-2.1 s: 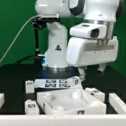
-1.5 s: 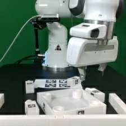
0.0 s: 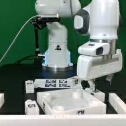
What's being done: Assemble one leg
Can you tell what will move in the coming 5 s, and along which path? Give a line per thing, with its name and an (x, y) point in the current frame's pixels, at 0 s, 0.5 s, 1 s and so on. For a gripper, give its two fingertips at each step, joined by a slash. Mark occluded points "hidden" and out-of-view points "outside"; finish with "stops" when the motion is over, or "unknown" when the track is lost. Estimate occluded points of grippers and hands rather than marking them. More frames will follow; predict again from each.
white table leg with tags: (95, 94) (95, 94) (95, 94) (96, 95) (97, 94) (97, 90) (97, 84) (95, 86) stops
gripper: (95, 90)/(107, 86) (94, 93)/(106, 89) (94, 92)/(106, 88) (93, 96)/(105, 91) (95, 97)/(104, 93) (97, 93)/(102, 91) (94, 86)/(100, 84) (94, 87)/(100, 85) (85, 83)/(99, 80) (78, 85)/(94, 81) (69, 81)/(85, 76)

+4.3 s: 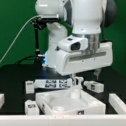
white square tabletop: (70, 103) (70, 103) (70, 103) (70, 103) (70, 103) (70, 103) (71, 103) (71, 100) (81, 101) (88, 103) (92, 104)
gripper: (77, 84)/(93, 80) (77, 85)/(93, 81) (55, 89)/(72, 82) (53, 92)/(70, 86) (40, 101)/(59, 94) (42, 104)/(60, 96) (42, 107)/(60, 99) (48, 104)/(55, 102) (53, 102)/(55, 102) (62, 103)/(64, 103) (62, 104)/(64, 104)

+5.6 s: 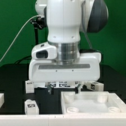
white table leg with tags: (30, 87) (30, 87) (30, 87) (30, 87) (30, 87) (30, 87) (30, 87) (30, 87) (28, 87) (28, 87) (50, 74)
gripper: (54, 94)/(75, 93) (64, 83)/(84, 83) (53, 87)/(74, 86) (30, 83)/(51, 81) (26, 81)/(46, 79) (25, 81)/(44, 78) (21, 84)/(39, 82) (18, 87)/(36, 85) (19, 88)/(33, 87) (23, 88)/(31, 87) (44, 76)/(52, 75)

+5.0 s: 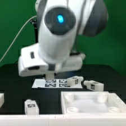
white table leg with tags: (50, 74) (61, 70) (73, 66) (81, 70) (110, 69) (105, 74) (111, 74) (113, 81) (115, 87) (116, 93) (116, 94)
gripper: (44, 76)/(52, 75) (45, 77)/(54, 76) (68, 64)/(77, 63) (76, 65)/(85, 65) (105, 62)/(115, 61) (101, 67)/(111, 66) (106, 66)/(116, 65) (106, 76)/(116, 75) (112, 83)/(122, 82) (111, 85)/(121, 84) (108, 88)/(119, 87)

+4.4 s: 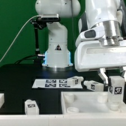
white table leg with tags: (116, 93) (116, 94) (116, 96) (116, 96) (116, 96) (116, 96) (116, 96) (116, 96) (115, 97) (116, 97) (116, 97)
gripper: (111, 85)/(121, 84) (109, 87)/(119, 86) (110, 90)/(120, 89) (109, 90)/(121, 89) (104, 91)/outside (111, 88)/outside (107, 90)/outside (113, 90)/(124, 89) (109, 91)/(120, 92) (112, 90)/(120, 93) (105, 90)/outside

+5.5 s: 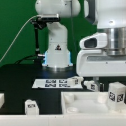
gripper: (104, 92)/outside (106, 95)/(125, 93) (111, 93)/(122, 94) (117, 93)/(125, 96) (112, 92)/outside (104, 94)/outside (103, 96)/(121, 93) (107, 95)/(118, 95) (111, 94)/(121, 96) (113, 94)/(119, 97) (104, 92)/outside

